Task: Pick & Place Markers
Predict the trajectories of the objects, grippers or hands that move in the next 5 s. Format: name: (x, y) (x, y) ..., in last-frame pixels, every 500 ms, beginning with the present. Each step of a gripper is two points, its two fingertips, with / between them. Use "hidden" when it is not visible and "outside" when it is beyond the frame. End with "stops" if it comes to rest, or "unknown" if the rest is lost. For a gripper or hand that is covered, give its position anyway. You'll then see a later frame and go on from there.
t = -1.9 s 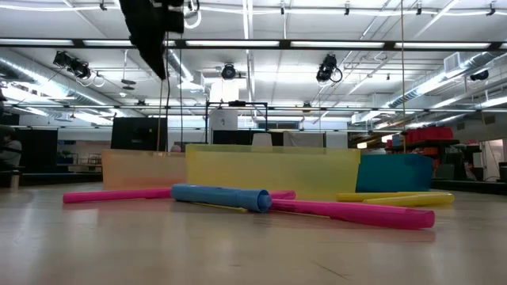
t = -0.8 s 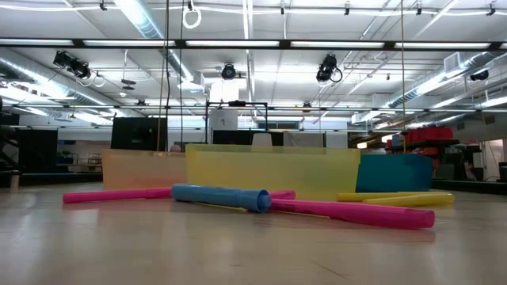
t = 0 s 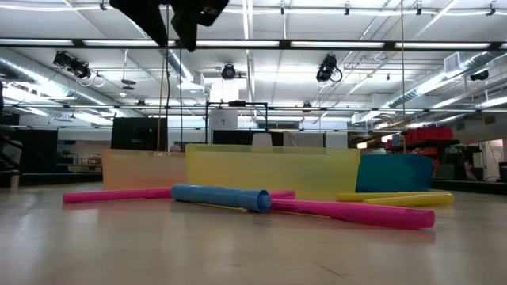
blue marker: (220, 197) (220, 197) (220, 197) (220, 197) (220, 197) (220, 197) (213, 196) (194, 156) (181, 39) (185, 51) (191, 72)
robot's left gripper: (189, 46)/(161, 41) (205, 95)/(176, 92) (213, 133)/(184, 129) (217, 164)/(191, 163) (227, 182)/(201, 183) (234, 196)/(208, 198) (216, 210)/(196, 212) (195, 169)/(181, 168) (182, 53)/(170, 47) outside (204, 70)/(201, 68)

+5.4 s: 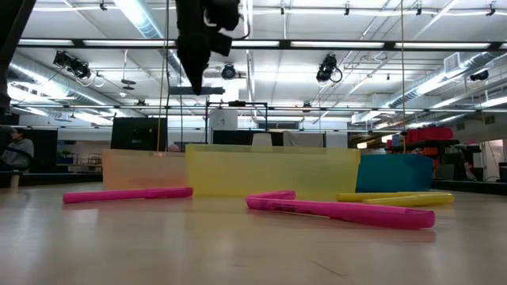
blue marker: (196, 91) (179, 102) (169, 135) (164, 148) hidden hidden hidden hidden hidden hidden hidden
robot's left gripper: (198, 93)/(198, 92) (181, 103)/(182, 103) (171, 136)/(172, 136) (165, 161)/(165, 161) (157, 176)/(157, 176) (155, 176)/(155, 177) (157, 147)/(158, 148) (148, 104)/(148, 103) (147, 66)/(146, 65) (154, 26)/(155, 25) (147, 61)/(155, 57)

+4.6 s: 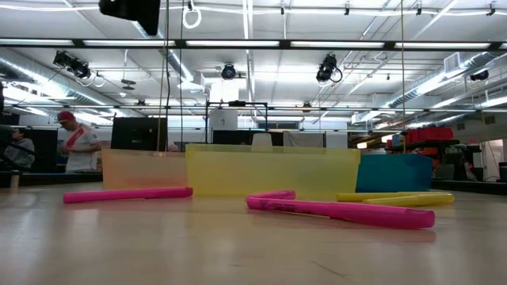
pink marker: (128, 195) (128, 195) (128, 195) (128, 195) (119, 190) (109, 186) (127, 132) (164, 44) (190, 44) (224, 67) (257, 92)
robot's left gripper: (152, 33)/(152, 32) (149, 69)/(160, 64) (143, 119)/(156, 117) (113, 174)/(124, 176) (105, 199)/(116, 200) (99, 200)/(100, 200) (100, 105)/(100, 103) (135, 19)/(135, 16) (170, 47)/(170, 45) (204, 64)/(203, 63) (235, 97)/(235, 96)

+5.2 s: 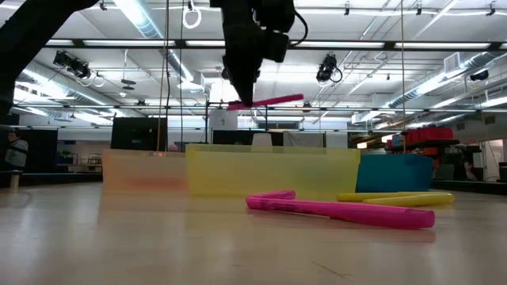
pink marker: (266, 102) (264, 147) hidden hidden hidden hidden hidden hidden hidden hidden hidden
robot's left gripper: (248, 105)/(248, 104) (240, 154)/(240, 153) (244, 176)/(244, 176) (244, 179)/(245, 179) (237, 103)/(237, 102) (250, 51)/(250, 51) (249, 23)/(249, 23) outside outside outside outside
robot's right gripper: outside outside outside outside outside outside outside outside (384, 15)/(367, 36) (396, 102)/(365, 110) (416, 175)/(382, 172)

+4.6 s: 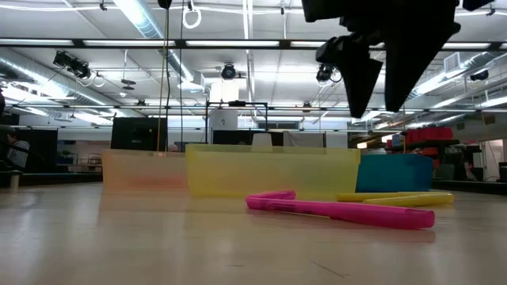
yellow marker: (409, 201) (411, 202) (414, 202) (417, 203) (433, 104) (409, 56) (336, 62) (307, 89) hidden hidden hidden
robot's right gripper: (393, 112)/(360, 118) (421, 187)/(387, 182) (416, 211)/(394, 205) (403, 208)/(401, 208) (419, 120)/(417, 121) (401, 45)/(399, 46) (311, 67)/(311, 69) (293, 89)/(295, 90) (299, 135)/(300, 135) (312, 154)/(313, 155) (308, 161)/(310, 162)

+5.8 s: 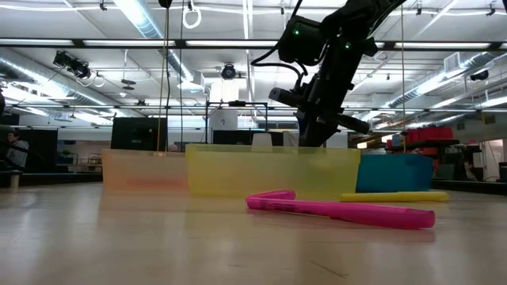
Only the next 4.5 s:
robot's right gripper: (301, 157)/(303, 158) (293, 155)/(309, 160) (292, 122)/(304, 129) (333, 29)/(335, 46) (383, 82)/(374, 91) (385, 152)/(371, 153) (374, 189)/(359, 186) (353, 196)/(345, 194) (340, 193)/(335, 191) (349, 200)/(337, 196)

